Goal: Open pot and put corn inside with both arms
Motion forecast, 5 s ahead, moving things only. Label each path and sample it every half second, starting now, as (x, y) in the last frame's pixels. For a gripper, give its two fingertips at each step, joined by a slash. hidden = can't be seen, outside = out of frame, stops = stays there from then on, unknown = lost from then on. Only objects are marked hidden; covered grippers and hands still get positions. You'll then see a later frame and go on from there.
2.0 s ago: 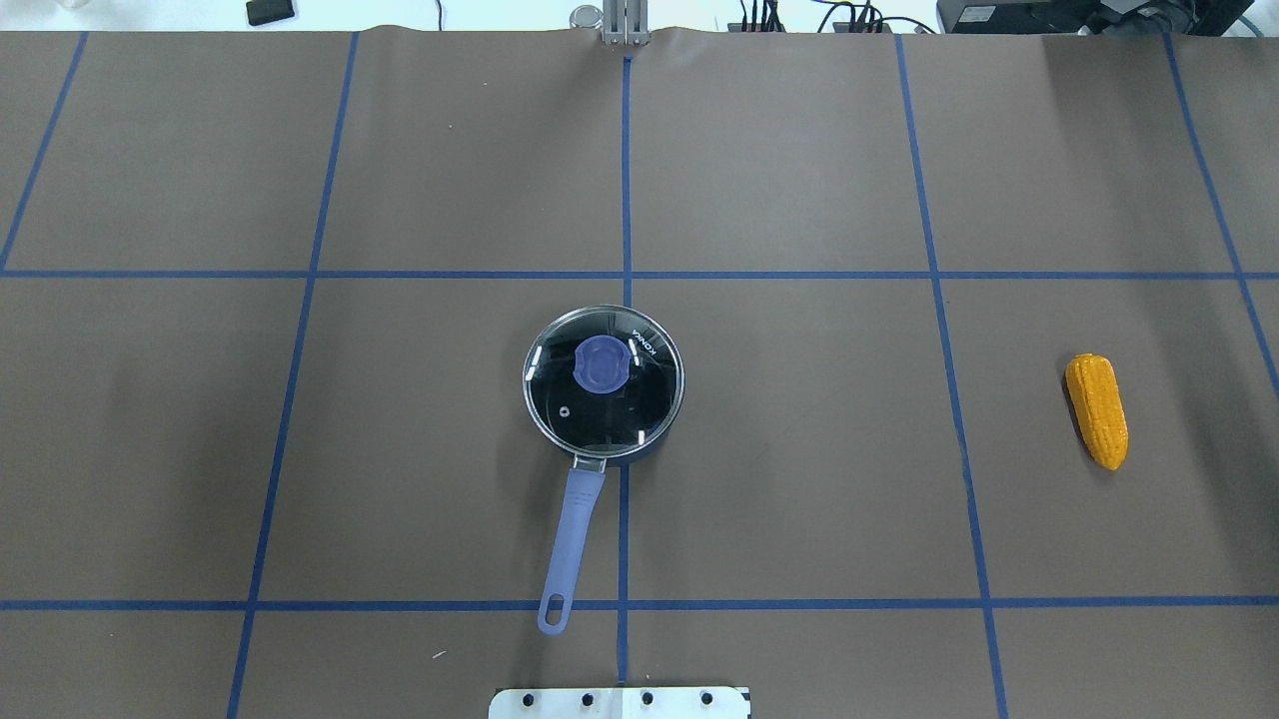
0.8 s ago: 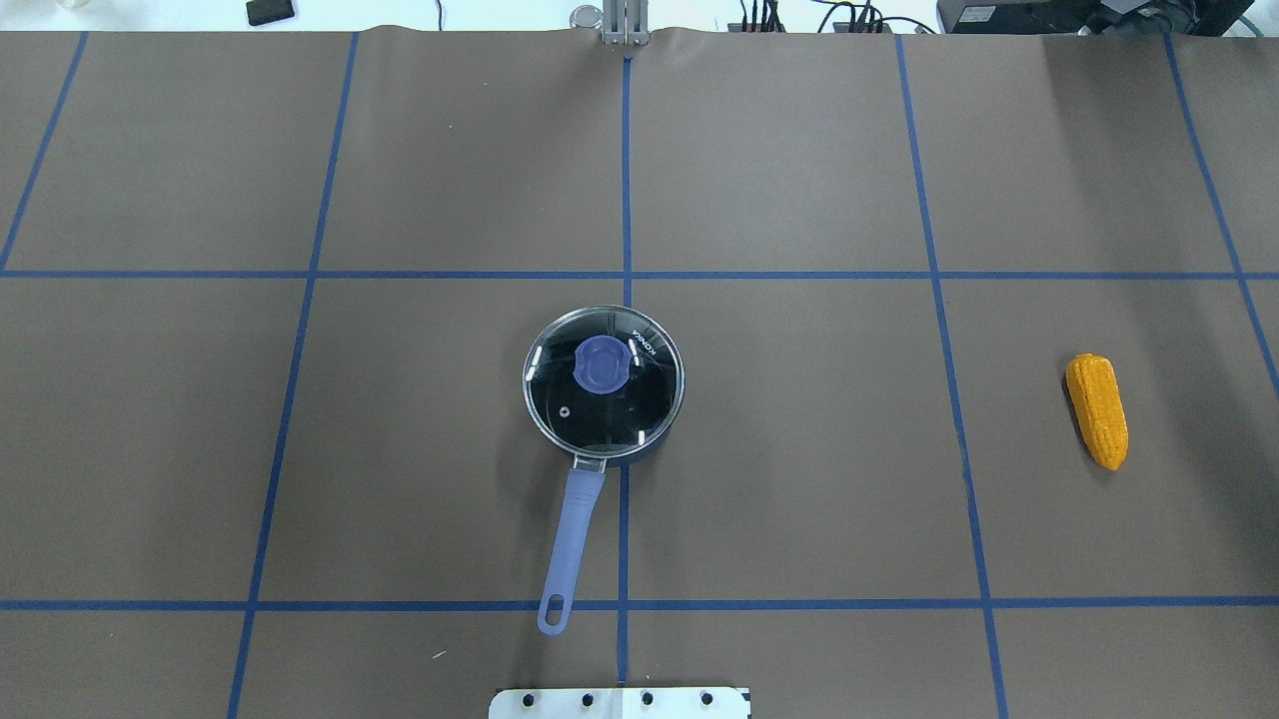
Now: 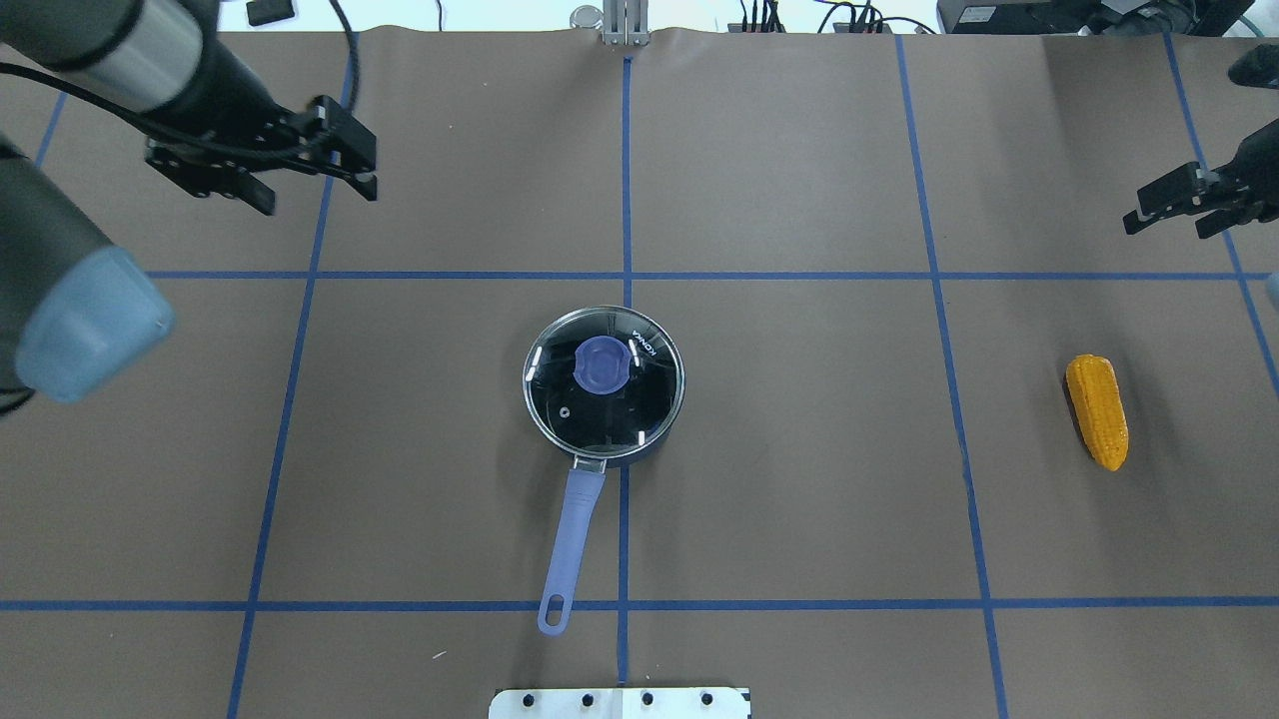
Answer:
glass lid with blue knob: (604, 382) (604, 382) (604, 382) (604, 382) (604, 382) (605, 382) (557, 364) (468, 331) (381, 302) (309, 310) (236, 319)
robot's left gripper: (277, 197)/(371, 186) (440, 296)/(531, 285) (536, 333)/(623, 320) (561, 350)/(643, 338) (564, 350)/(642, 340) (578, 350)/(631, 344) (583, 348)/(635, 341) (522, 310)/(579, 306) (341, 255)/(398, 260) (219, 253)/(270, 264) (183, 276)/(229, 287)
robot's right gripper: (1131, 225)/(1199, 228) (1095, 279)/(1162, 276) (1111, 314)/(1176, 311) (1118, 323)/(1184, 320) (1116, 320)/(1181, 317) (1115, 319)/(1180, 317) (1112, 326)/(1178, 324) (1089, 352)/(1155, 351) (1058, 377)/(1125, 376) (1051, 395)/(1118, 392) (1061, 402)/(1107, 399)

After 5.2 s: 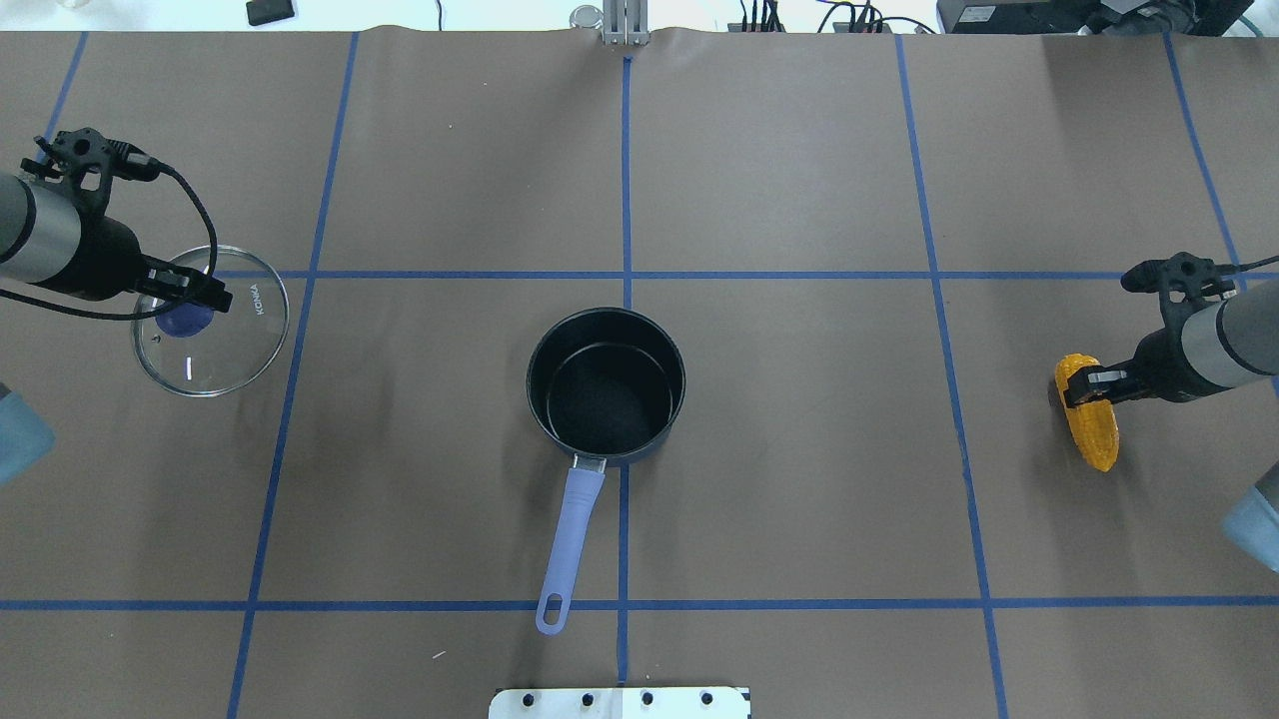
glass lid with blue knob: (210, 322) (197, 336) (183, 344) (173, 348) stops
yellow corn cob: (1087, 411) (1071, 369) (1030, 325) (958, 302) (843, 338) (742, 372) (668, 401) (637, 413) (610, 416) (604, 396) (601, 389)
robot's left gripper: (180, 282)/(225, 293) (171, 295)/(214, 305) (151, 309)/(191, 321) (134, 307)/(181, 323) (129, 289)/(192, 308) (150, 246)/(219, 252) (86, 192)/(161, 197) outside/(32, 127) outside outside outside
robot's right gripper: (1069, 400)/(1100, 398) (1064, 372)/(1096, 371) (1000, 296)/(1037, 297) (947, 271)/(987, 273) (833, 304)/(874, 311) (712, 340)/(752, 350) (656, 371)/(695, 380) (626, 392)/(663, 401) (597, 386)/(634, 394) (596, 367)/(632, 375) (586, 357)/(623, 366)

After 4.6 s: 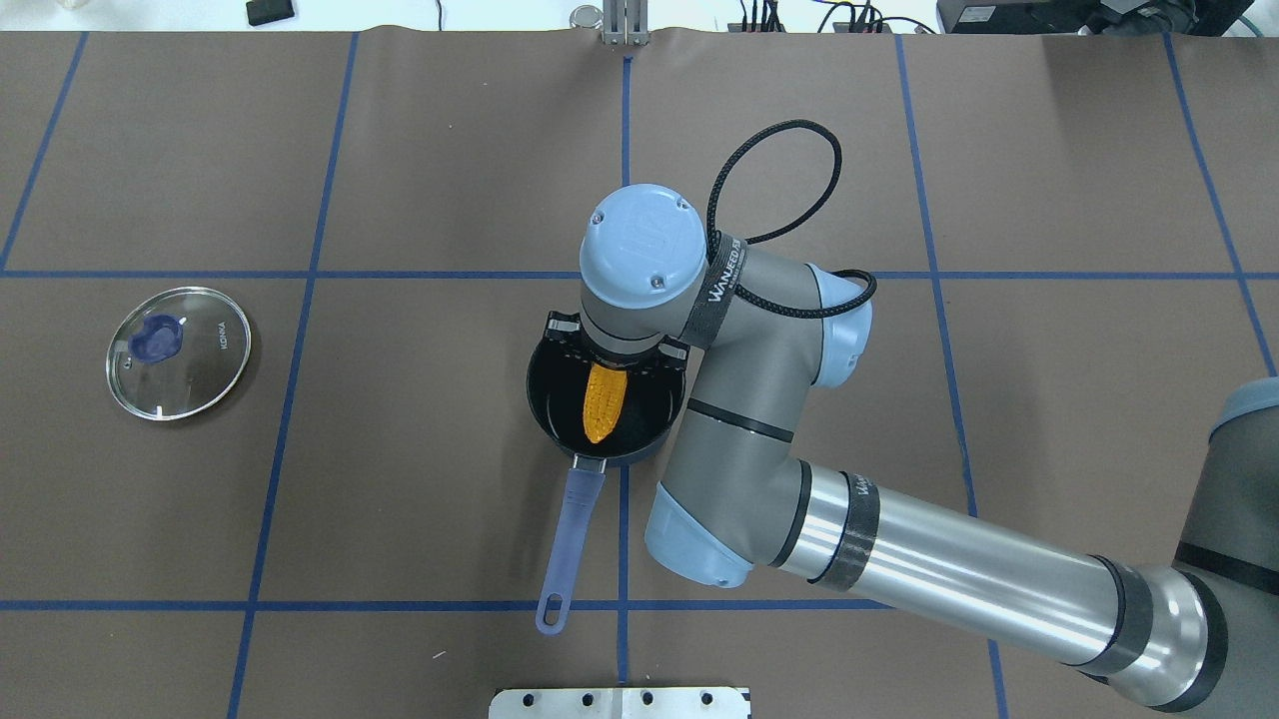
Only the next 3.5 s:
robot's right gripper: (594, 363)/(629, 371) (581, 350)/(628, 360) (632, 260)/(712, 272) (873, 136)/(951, 141) (1155, 106)/(1229, 96) outside outside outside

